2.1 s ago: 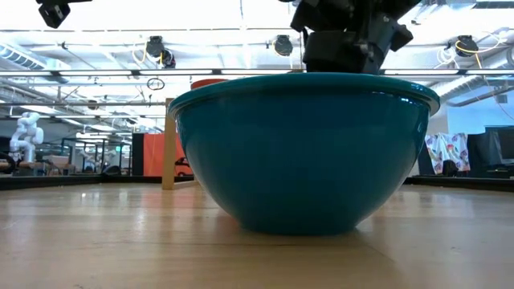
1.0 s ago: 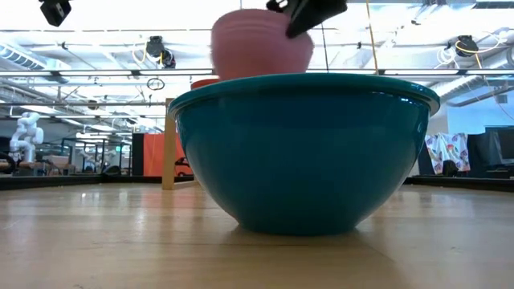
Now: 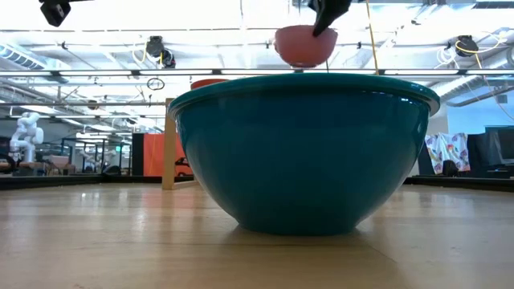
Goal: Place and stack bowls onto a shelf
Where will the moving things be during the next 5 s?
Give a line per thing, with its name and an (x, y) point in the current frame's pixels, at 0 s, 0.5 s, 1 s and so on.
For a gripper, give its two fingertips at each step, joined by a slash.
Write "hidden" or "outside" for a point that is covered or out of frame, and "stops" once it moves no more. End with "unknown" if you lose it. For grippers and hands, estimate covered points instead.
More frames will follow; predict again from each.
small pink bowl: (305, 46) (304, 69) (304, 78) hidden hidden hidden (307, 83) stops
robot's right gripper: (314, 43)/(314, 43) (312, 66)/(312, 66) (312, 76)/(312, 76) (317, 87)/(317, 87) (310, 86)/(309, 87) (311, 73)/(308, 76) (320, 48)/(318, 49) (323, 47)/(323, 47) (311, 86)/(311, 86) (307, 95)/(307, 95) (305, 95)/(305, 95)

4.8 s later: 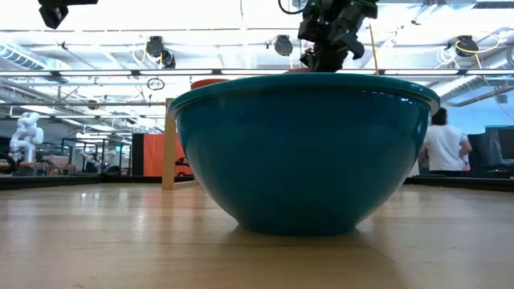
robot's left gripper: (99, 2)/outside (99, 2)/outside (99, 2)/outside (99, 2)/outside (99, 2)/outside (99, 2)/outside (100, 5)/outside (109, 16)/(109, 12) (177, 55)/(177, 53) (208, 84)/(208, 83) (210, 90)/(211, 88)
robot's right gripper: (306, 95)/(306, 95) (306, 96)/(306, 96) (320, 77)/(320, 77) (310, 91)/(310, 91) (305, 96)/(305, 96) (305, 103)/(305, 103) (324, 91)/(324, 91) (321, 46)/(321, 46) (323, 31)/(323, 31) (326, 28)/(326, 28) (328, 28)/(328, 28)

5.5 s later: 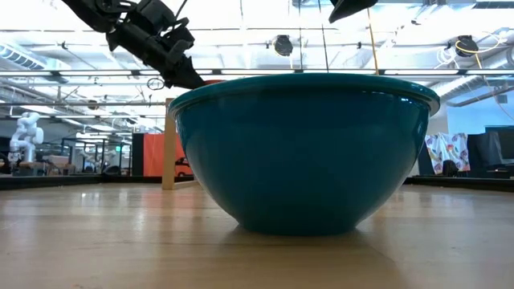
robot's left gripper: (209, 89)/(210, 88) (217, 95)/(217, 94) (180, 54)/(180, 52) (144, 41)/(143, 38) (135, 50)/(133, 47) (125, 60)/(123, 58) (114, 59)/(112, 57) (110, 53)/(109, 51) stops
robot's right gripper: (328, 28)/(328, 28) (329, 28)/(329, 28) (331, 30)/(331, 30) (330, 38)/(329, 39) (330, 16)/(326, 21) outside (343, 22)/(340, 38) (316, 50)/(315, 68) (297, 98)/(301, 109) (309, 120)/(313, 129) (315, 163)/(318, 173)

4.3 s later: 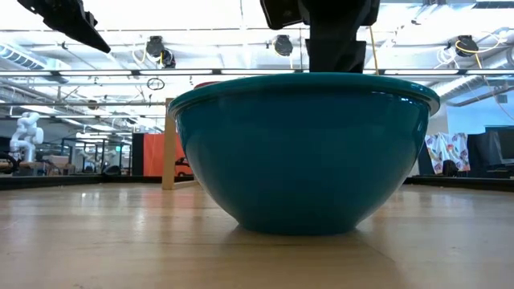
large teal bowl: (304, 151) (300, 148) (310, 121) (310, 49) (275, 1) (259, 2) (243, 2) (264, 28) (293, 44) (316, 57) (326, 71)
robot's right gripper: (304, 99)/(308, 111) (316, 158)/(320, 167) (314, 167)/(314, 168) (285, 72)/(285, 74) outside outside (258, 2)/(258, 2) (264, 34)/(264, 34) (300, 54)/(300, 55) (309, 61)/(309, 61) (320, 84)/(320, 84)

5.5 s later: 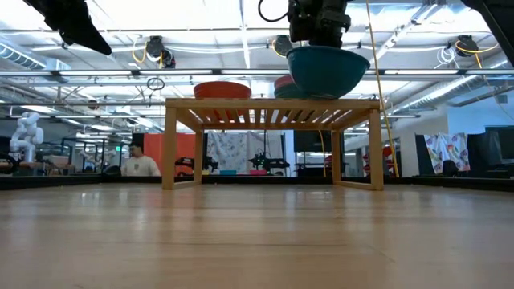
large teal bowl: (328, 71) (322, 72) (319, 73) (315, 76) (312, 76) stops
robot's left gripper: (112, 55)/(111, 53) (112, 55)/(111, 53) (112, 55)/(111, 53) (112, 55)/(111, 53) (112, 55)/(111, 53) (112, 55)/(111, 53) (112, 55)/(111, 53) (112, 55)/(111, 53) (111, 55)/(111, 53) (97, 39)/(96, 36) (57, 2)/(56, 1)
robot's right gripper: (318, 88)/(318, 88) (312, 88)/(312, 89) (310, 88)/(310, 88) (306, 87)/(305, 88) (299, 85)/(298, 86) (288, 41)/(287, 42) outside (331, 60)/(329, 63) (318, 71)/(317, 71) (315, 4)/(314, 5) outside

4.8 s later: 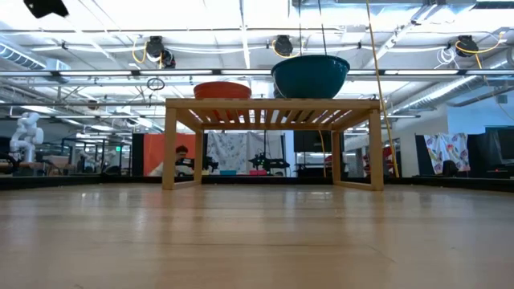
robot's left gripper: (66, 15)/(65, 12) (39, 10)/(37, 5) outside (7, 1)/outside (15, 15)/(14, 9) outside outside outside outside outside outside

